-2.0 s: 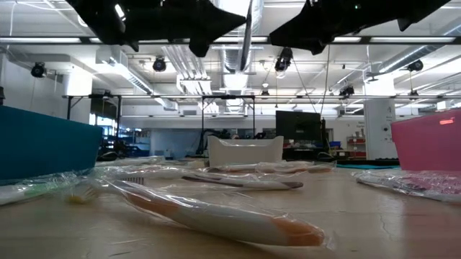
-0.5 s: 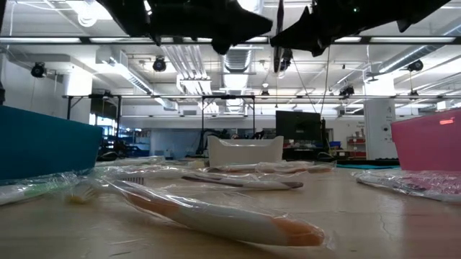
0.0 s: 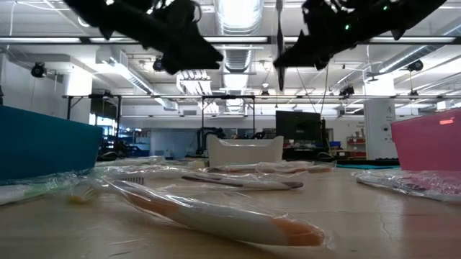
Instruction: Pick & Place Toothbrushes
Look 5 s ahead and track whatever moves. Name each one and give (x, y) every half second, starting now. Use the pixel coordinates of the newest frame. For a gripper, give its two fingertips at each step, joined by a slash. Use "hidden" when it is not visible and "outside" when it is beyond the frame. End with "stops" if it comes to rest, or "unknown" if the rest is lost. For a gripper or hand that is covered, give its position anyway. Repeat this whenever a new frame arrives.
wrapped dark purple toothbrush: (280, 43) (268, 75) (250, 105) (245, 131) (243, 143) stops
robot's left gripper: (217, 67)/(221, 59) (207, 71)/(209, 60) (209, 34)/(205, 18) (207, 22)/(202, 3) (207, 23)/(201, 5) (206, 30)/(201, 12) (203, 56)/(199, 41) (179, 88)/(174, 83) (175, 83)/(168, 79) (164, 134)/(154, 136) (158, 161)/(146, 165)
robot's right gripper: (274, 65)/(274, 65) (269, 90)/(269, 90) (254, 116)/(254, 116) (259, 144)/(259, 144) (257, 142)/(260, 140) (257, 99)/(260, 99) (261, 99)/(262, 100) (262, 108)/(264, 108) (264, 111)/(266, 112) (266, 113)/(268, 114) (269, 116)/(271, 117)

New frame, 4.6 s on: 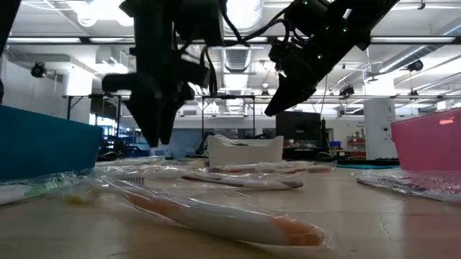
wrapped orange and white toothbrush: (150, 171) (150, 171) (150, 171) (161, 148) (214, 83) (231, 45) (235, 32) (238, 24) (251, 50) (293, 74) (295, 77)
robot's left gripper: (162, 143)/(152, 146) (160, 162)/(148, 166) (153, 176)/(145, 179) (172, 149)/(170, 149) (223, 74)/(223, 74) (235, 32)/(235, 31) (238, 18)/(239, 16) (240, 6)/(241, 4) (235, 7)/(236, 1) (222, 41)/(221, 33) (244, 55)/(241, 44)
robot's right gripper: (266, 114)/(269, 115) (269, 116)/(271, 117) (269, 116)/(271, 117) (274, 120)/(275, 120) (264, 113)/(264, 114) (246, 81)/(245, 86) (234, 49)/(233, 58) (232, 47)/(232, 51) (251, 76)/(250, 77) (326, 104)/(326, 105) (320, 102)/(319, 102)

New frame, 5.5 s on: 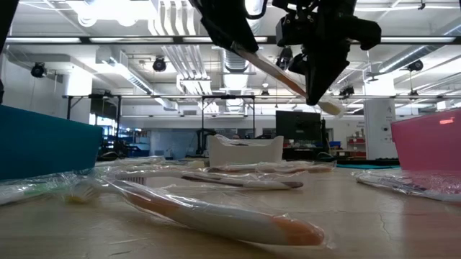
wrapped orange and white toothbrush: (287, 80) (282, 78) (283, 79) (277, 82) (237, 73) (178, 59) (76, 41) (32, 91) (18, 94) hidden hidden
robot's left gripper: (252, 62)/(252, 53) (252, 74)/(256, 70) (255, 74)/(257, 72) (255, 73)/(256, 73) (220, 77)/(220, 76) (145, 35)/(144, 33) (32, 23)/(28, 19) outside outside outside outside
robot's right gripper: (312, 104)/(312, 104) (305, 101)/(305, 102) (305, 103)/(305, 103) (306, 101)/(305, 102) (326, 87)/(317, 90) (326, 87)/(318, 91) (312, 84)/(307, 88) (307, 83)/(303, 87) (305, 82)/(301, 86) (300, 82)/(296, 87) (303, 90)/(299, 93)

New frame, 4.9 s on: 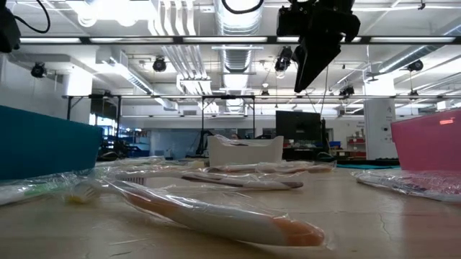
wrapped purple and white toothbrush: (213, 181) (213, 181) (213, 181) (213, 181) (213, 181) (213, 181) (214, 181) (215, 180) (213, 181) (247, 130) (247, 95)
robot's left gripper: outside outside (40, 81)/(40, 65) (123, 4)/outside (152, 15)/(156, 7) (156, 26)/(162, 17) (157, 28)/(164, 21) stops
robot's right gripper: (302, 88)/(298, 92) (308, 89)/(303, 93) (320, 91)/(314, 94) (293, 73)/(288, 79) (285, 42)/(279, 52) (278, 66)/(272, 77) (260, 119)/(250, 125) (265, 190)/(257, 185) (258, 190)/(256, 188) (280, 131)/(280, 131) (272, 97)/(272, 97)

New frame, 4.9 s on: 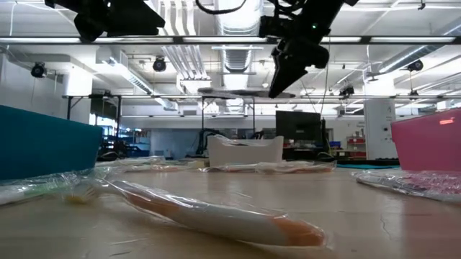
wrapped purple and white toothbrush: (246, 93) (249, 101) (251, 140) stops
robot's left gripper: (157, 31)/(163, 23) (158, 32)/(164, 25) (158, 33)/(165, 26) (158, 35)/(165, 29) (158, 35)/(165, 29) (158, 35)/(165, 29) (158, 36)/(165, 30) (158, 36)/(165, 30) (158, 48)/(166, 42) (133, 87)/(140, 86) (105, 111)/(110, 113)
robot's right gripper: (271, 97)/(271, 97) (268, 106)/(268, 106) (267, 135)/(267, 135) (264, 146)/(265, 146) (261, 138)/(265, 137) (275, 113)/(277, 115) (293, 76)/(293, 79) (294, 80)/(294, 82) (279, 93)/(279, 94) (256, 100)/(256, 101) (252, 97)/(253, 100)

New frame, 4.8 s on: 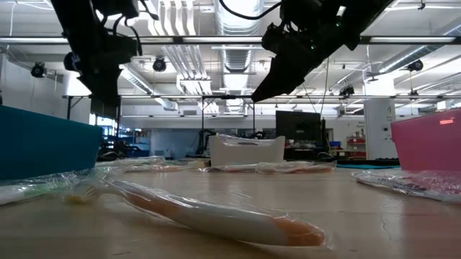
wrapped pale green and white toothbrush: (119, 163) (119, 163) (119, 163) (119, 163) (117, 160) (117, 146) (153, 105) (186, 73) (208, 66) (229, 64) (237, 62)
robot's left gripper: (109, 104)/(115, 105) (98, 131)/(100, 135) (101, 153)/(101, 160) (103, 166)/(103, 172) (104, 170)/(104, 171) (105, 147)/(105, 148) (153, 107)/(153, 108) (185, 76)/(185, 77) (204, 58)/(203, 60) (222, 60)/(221, 62) (230, 53)/(229, 55)
robot's right gripper: (253, 98)/(253, 100) (252, 96)/(252, 99) (252, 96)/(252, 99) (252, 97)/(253, 100) (253, 98)/(253, 100) (255, 101)/(255, 102) (260, 108)/(260, 109) (259, 104)/(259, 108) (241, 62)/(240, 74) (239, 57)/(237, 70) (238, 58)/(237, 67)

